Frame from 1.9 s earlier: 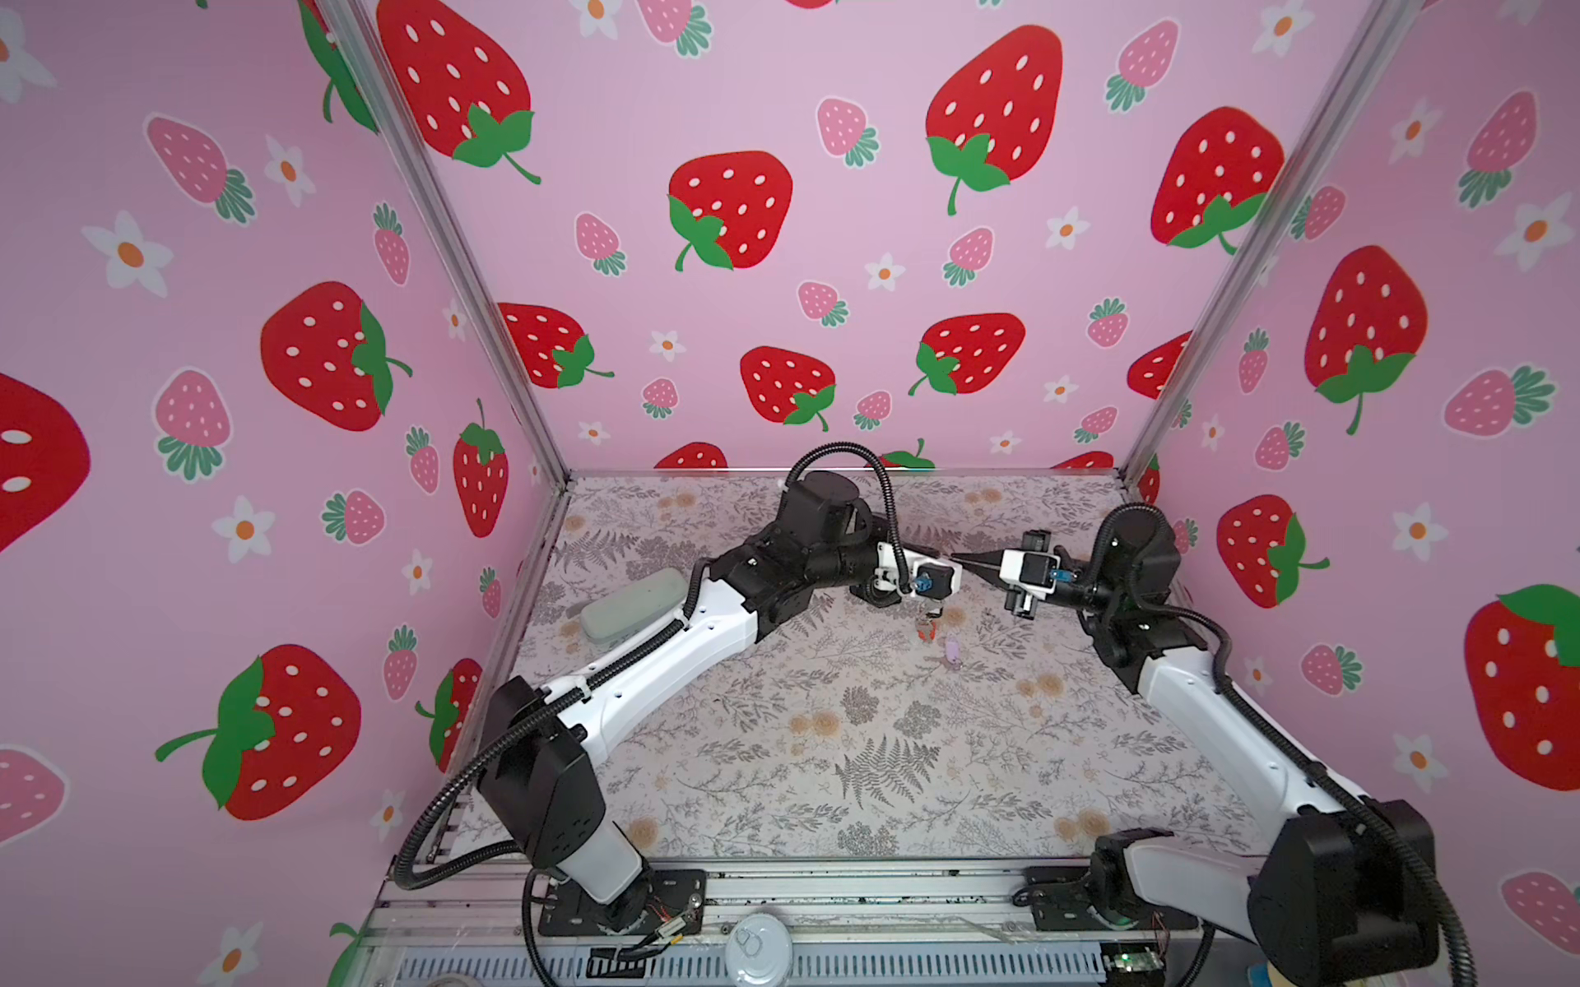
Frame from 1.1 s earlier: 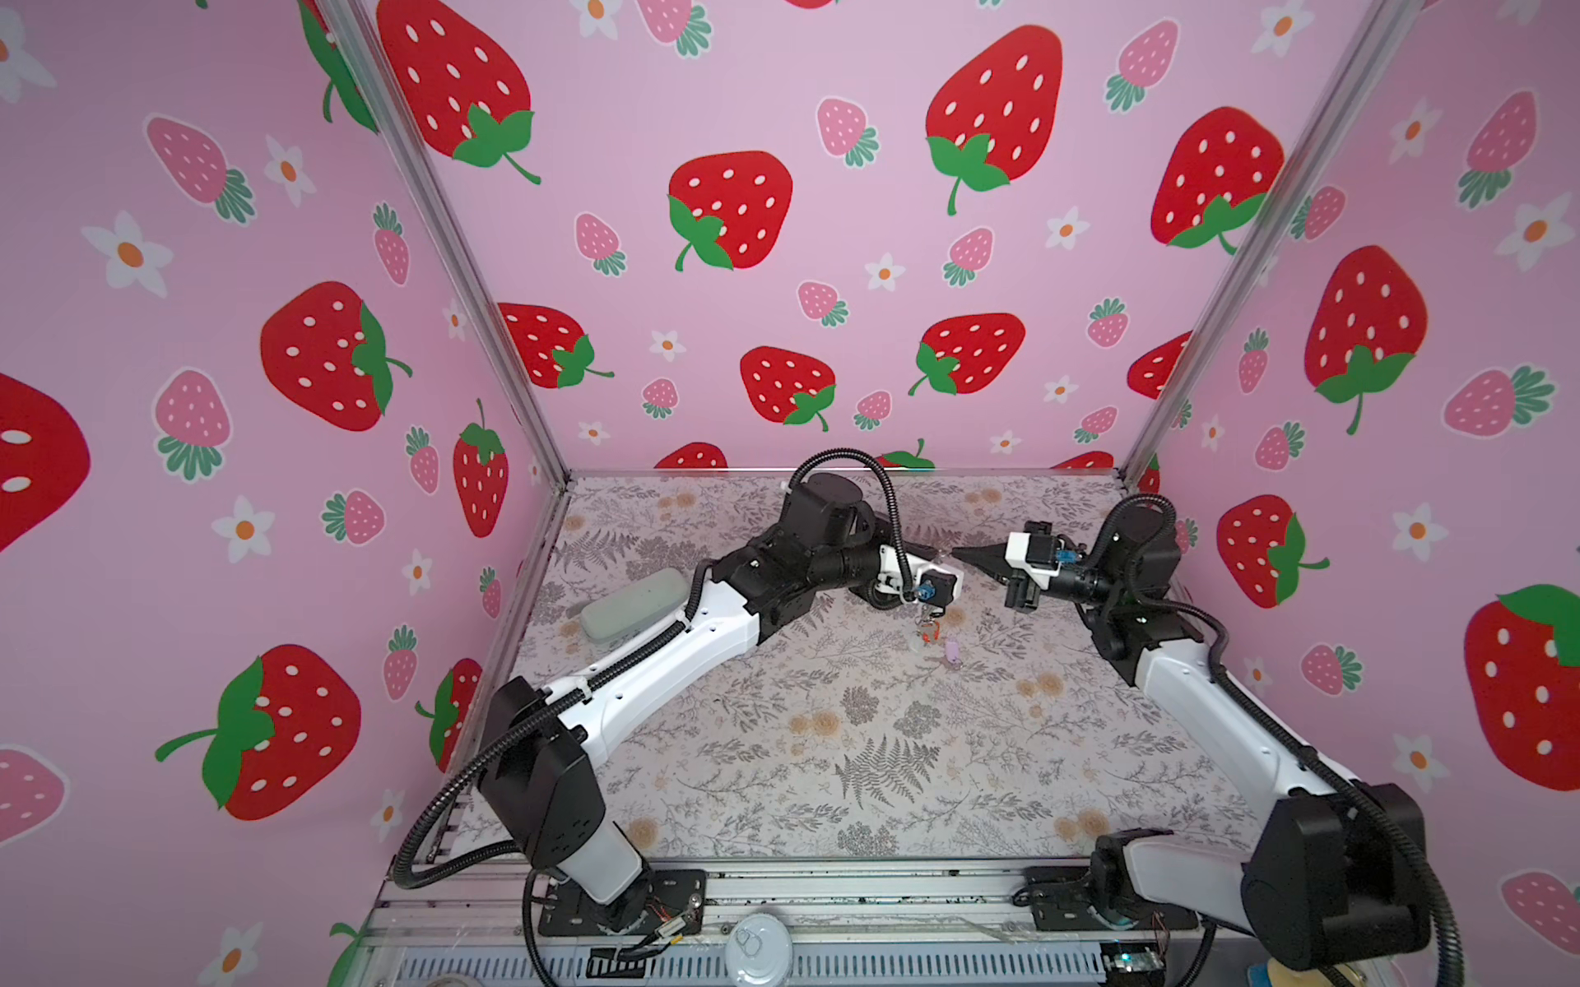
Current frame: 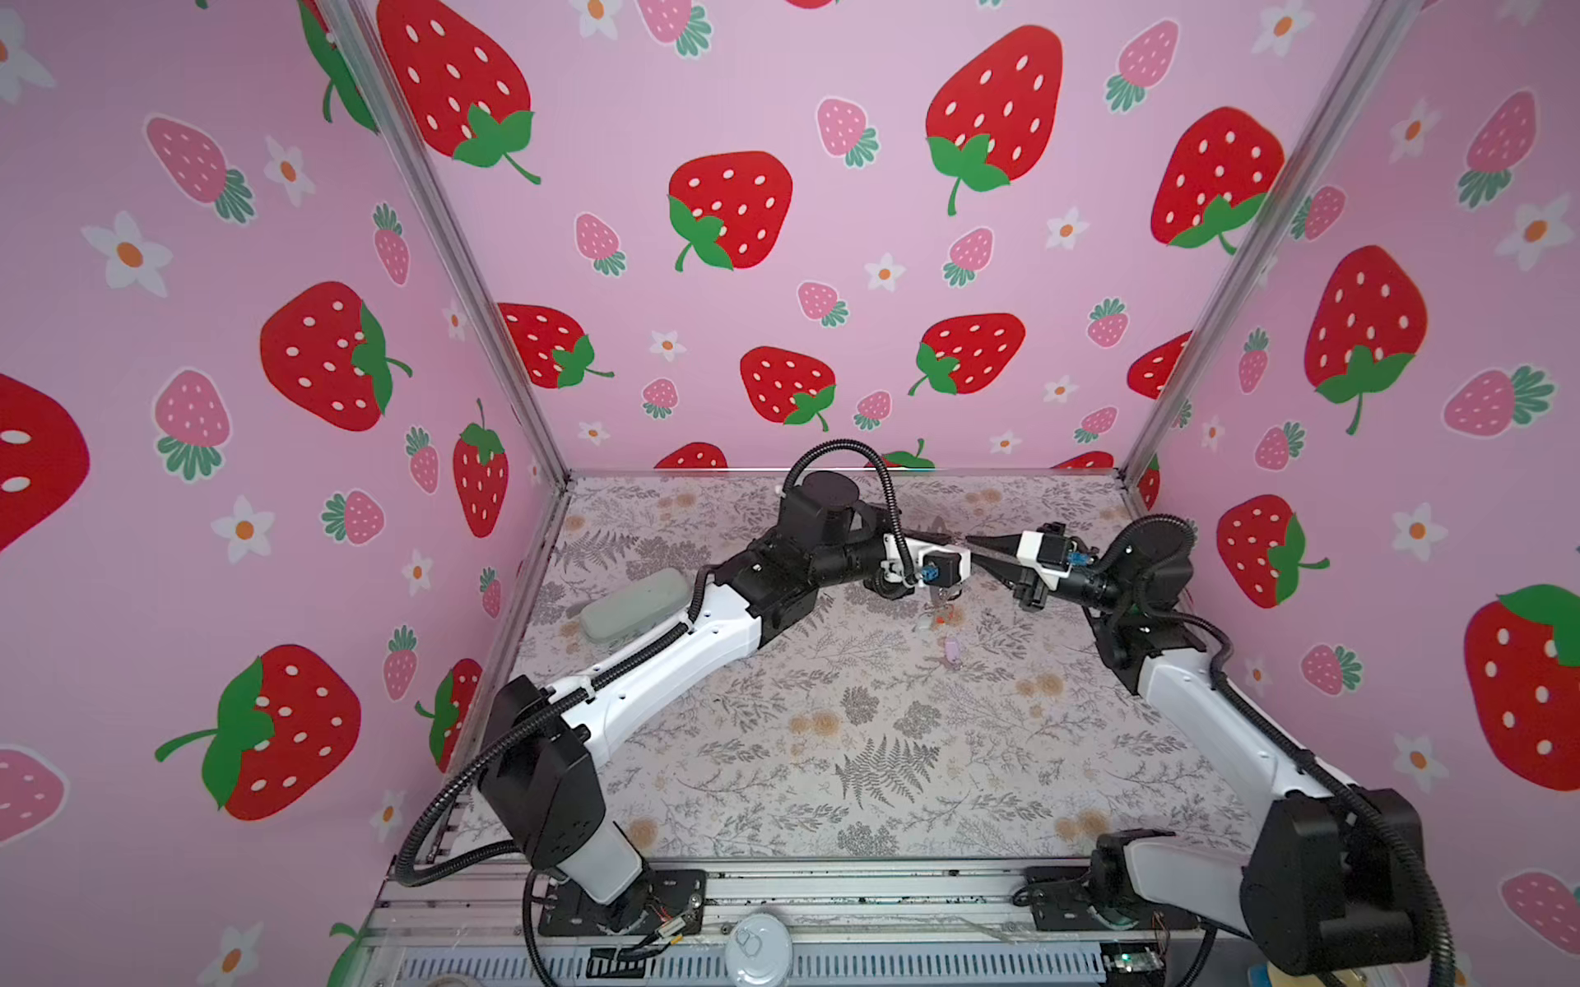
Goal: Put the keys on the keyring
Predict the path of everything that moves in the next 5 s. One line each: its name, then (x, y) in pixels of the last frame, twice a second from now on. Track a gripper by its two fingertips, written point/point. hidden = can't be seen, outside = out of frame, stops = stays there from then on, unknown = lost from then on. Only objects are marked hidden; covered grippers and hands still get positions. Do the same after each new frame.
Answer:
metal keyring plate: (948, 570) (953, 568) (953, 560) (952, 566) (954, 573) (955, 575) (955, 575) (955, 575) (953, 575) (970, 570) (999, 569)
key with red tag: (941, 614) (953, 614) (953, 605) (951, 609) (956, 619) (957, 621) (952, 620) (953, 622) (954, 619) (971, 618) (990, 620)
key with pale mint tag: hidden hidden (963, 528) (947, 583) (941, 624) (940, 629) (935, 633) (933, 634) (934, 634) (953, 632) (968, 629)
robot's left gripper: (948, 538)/(948, 538) (959, 532)/(959, 532) (961, 519)/(961, 519) (967, 527)/(967, 527) (967, 536)/(967, 536) (964, 542)/(964, 542) (964, 544)/(964, 544) (964, 542)/(964, 542) (961, 541)/(961, 541) (934, 513)/(941, 540) (897, 535)/(908, 557)
robot's right gripper: (963, 552)/(966, 539) (968, 540)/(971, 530) (973, 534)/(975, 525) (972, 534)/(974, 525) (971, 537)/(971, 532) (969, 541)/(970, 536) (969, 543)/(970, 536) (968, 540)/(968, 540) (966, 539)/(966, 539) (973, 541)/(973, 541) (1011, 544)/(1011, 544)

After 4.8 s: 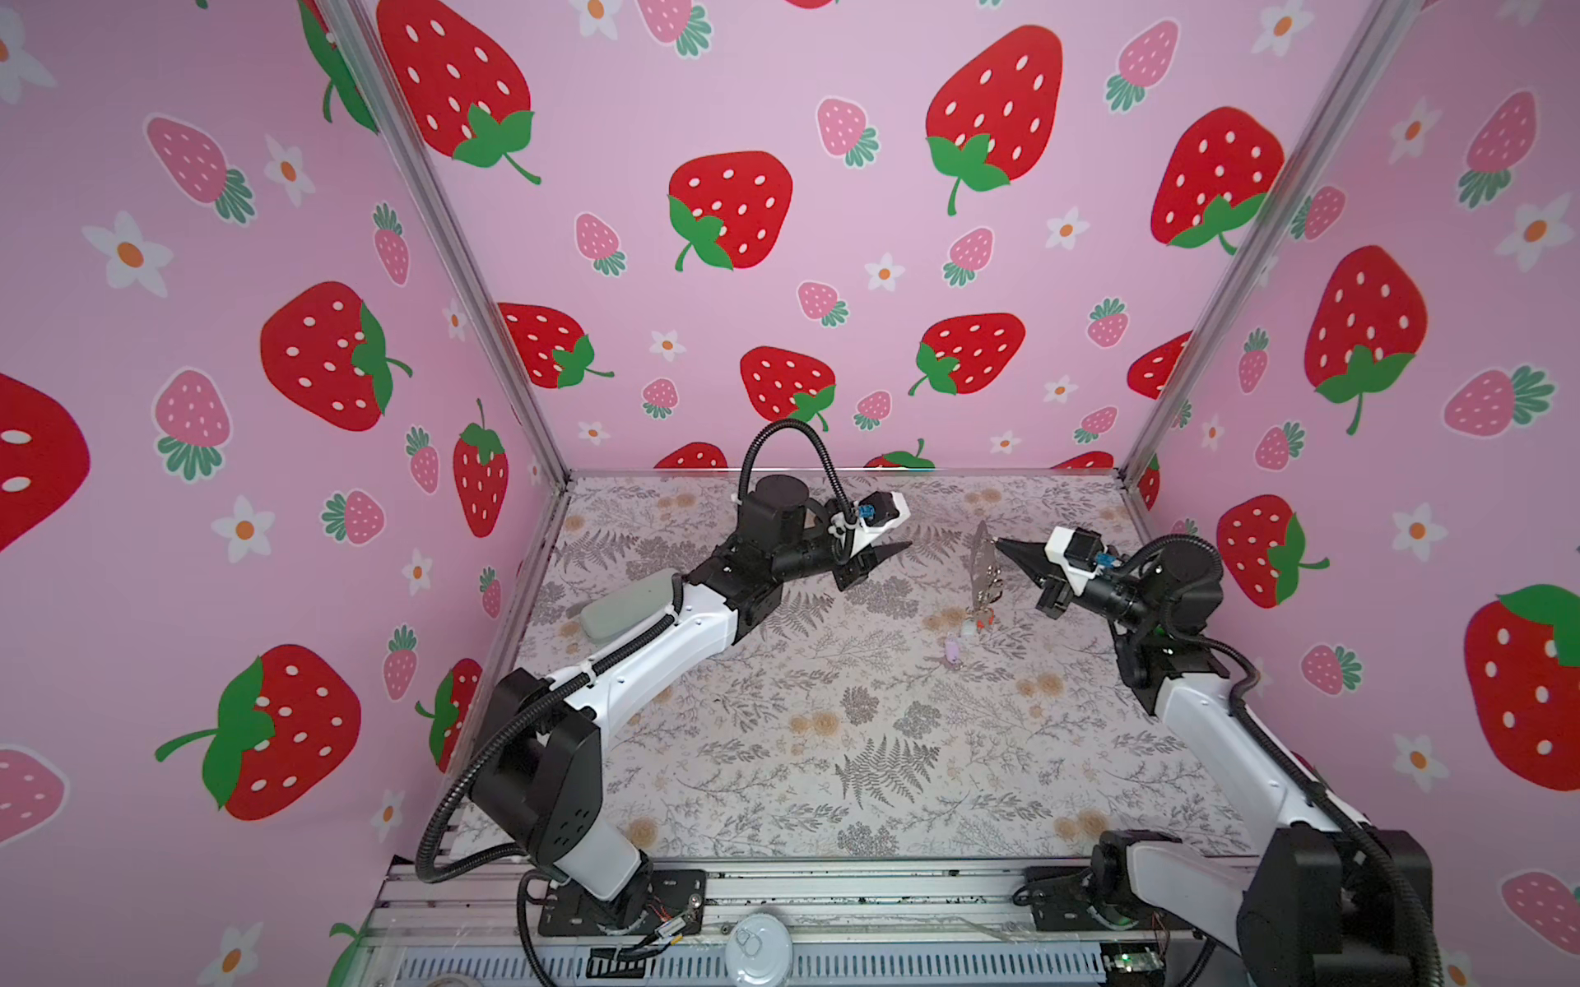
metal keyring plate: (985, 565) (1020, 574) (1054, 575) (1053, 579) (1049, 583) (1035, 586) (1021, 590) (1006, 594) (987, 600) (968, 607) (960, 617)
key with red tag: (985, 617) (998, 626) (1020, 607) (1020, 621) (1017, 632) (1006, 635) (994, 637) (983, 640) (972, 642) (960, 644) (960, 669)
key with pink tag: (951, 651) (951, 651) hidden hidden hidden hidden hidden (921, 608) (911, 611) (901, 614) hidden
robot's left gripper: (898, 518)/(909, 542) (915, 595)/(927, 612) (950, 653)/(964, 669) (955, 656)/(971, 669) (956, 659)/(969, 669) (952, 664)/(952, 664) (922, 628)/(922, 628) (912, 609)/(912, 609) (903, 598)/(903, 598) (892, 621)/(892, 621) (894, 651)/(894, 651)
robot's right gripper: (997, 542)/(997, 542) (1038, 541)/(1038, 541) (1075, 540)/(1075, 540) (1077, 547)/(1077, 547) (1071, 553)/(1071, 553) (1072, 553)/(1072, 553) (1064, 552)/(1064, 552) (1016, 567)/(1016, 567) (969, 595)/(969, 595) (976, 586)/(976, 586) (984, 588)/(984, 588)

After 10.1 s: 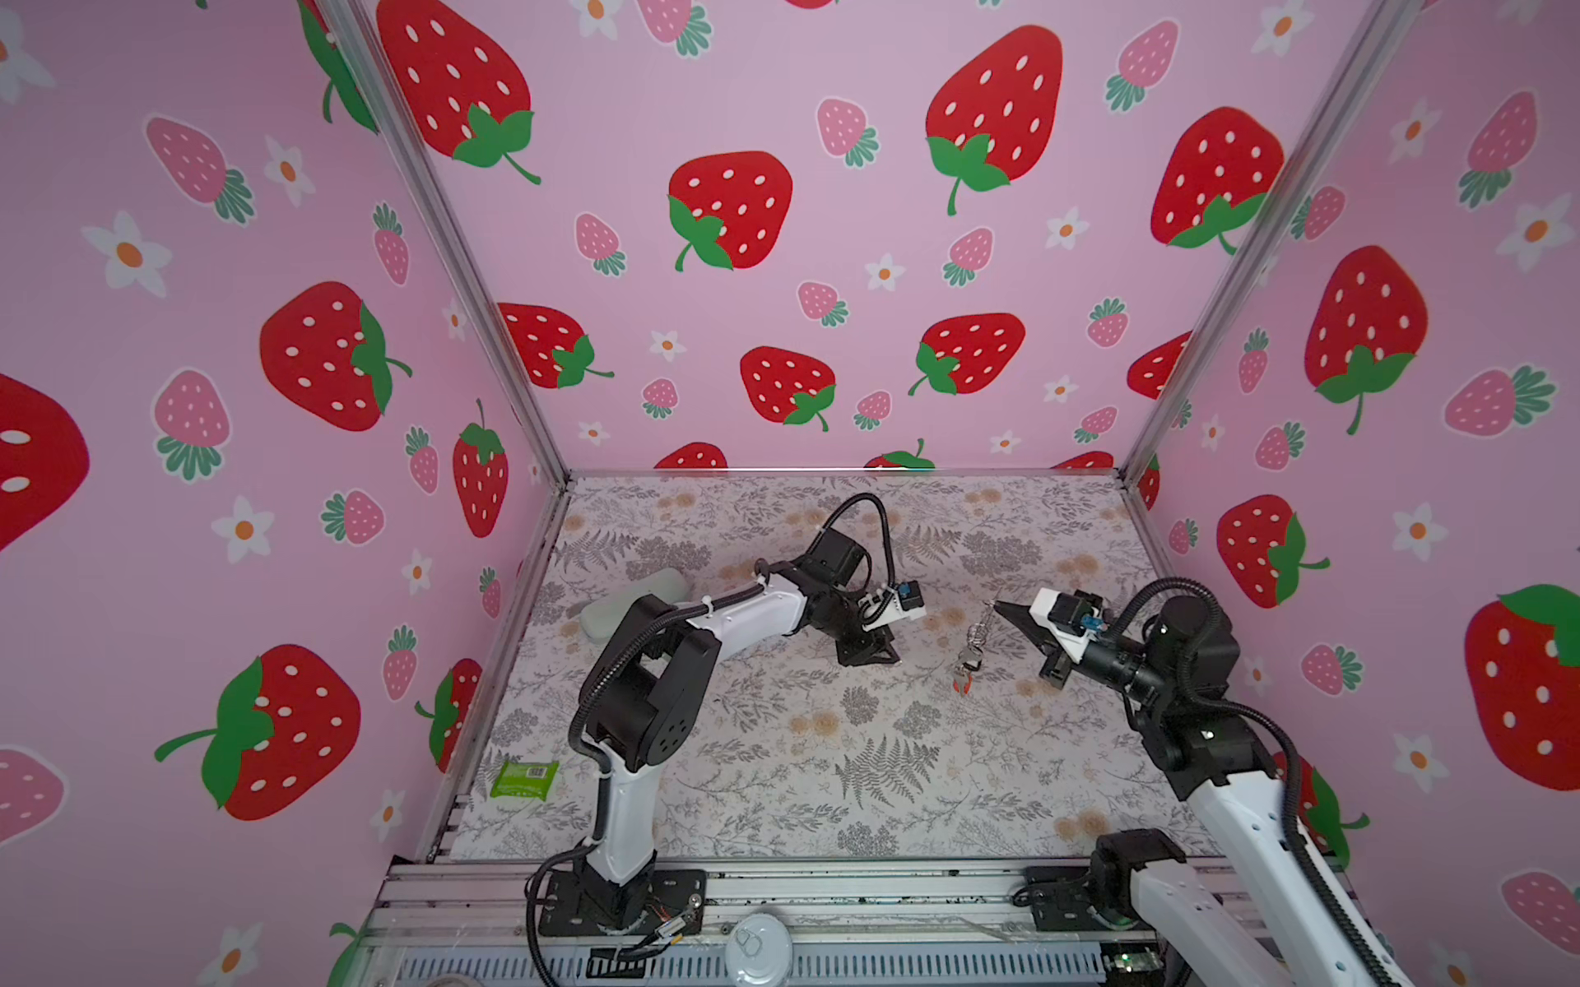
robot's left gripper: (892, 642)/(896, 660) (898, 644)/(901, 664) (898, 639)/(903, 661) (898, 655)/(905, 679) (891, 662)/(900, 682) (875, 669)/(886, 681) (860, 657)/(879, 668) (844, 683)/(863, 695) (850, 683)/(867, 695) (854, 684)/(862, 690) (855, 688)/(856, 688)

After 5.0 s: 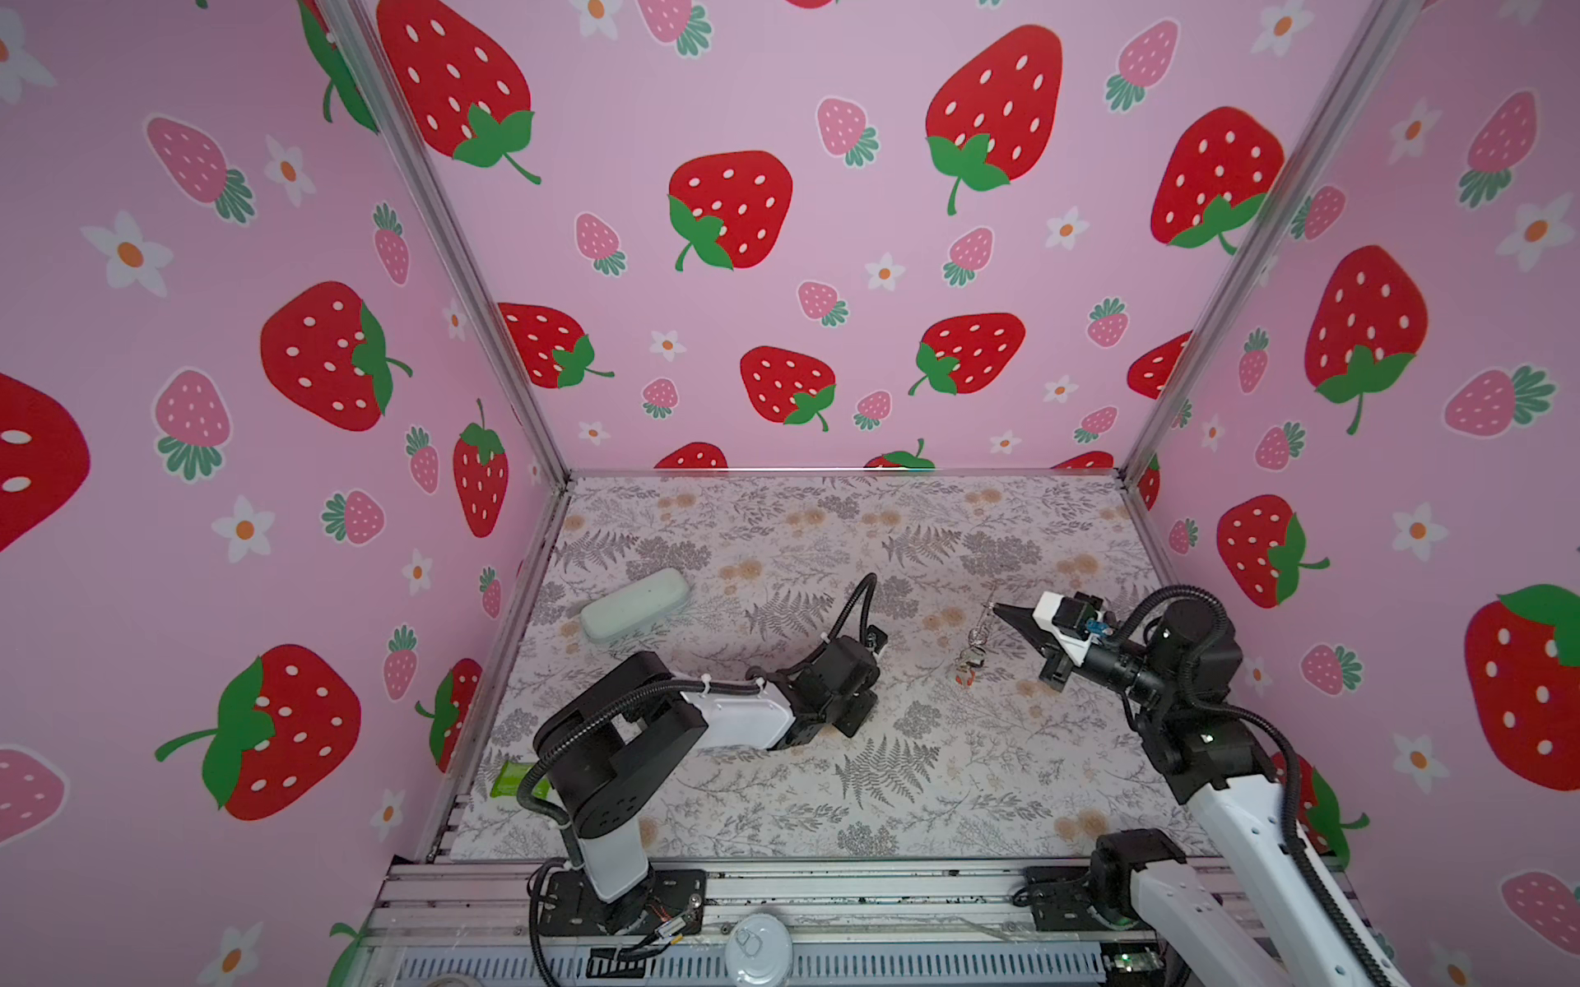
metal keyring plate: (978, 634) (956, 642) (935, 651) (913, 659) (911, 639) stops
key with red tag: (965, 674) (943, 683) (921, 692) (899, 701) (906, 671) stops
robot's left gripper: (855, 688)/(856, 688) (854, 687)/(854, 688) (862, 657)/(862, 657) (878, 608)/(878, 608) (876, 601)/(876, 601) (887, 603)/(887, 603) stops
robot's right gripper: (995, 607)/(995, 607) (995, 607)/(995, 607) (976, 618)/(976, 618) (929, 630)/(929, 630) (921, 611)/(921, 611) (913, 611)/(913, 611) stops

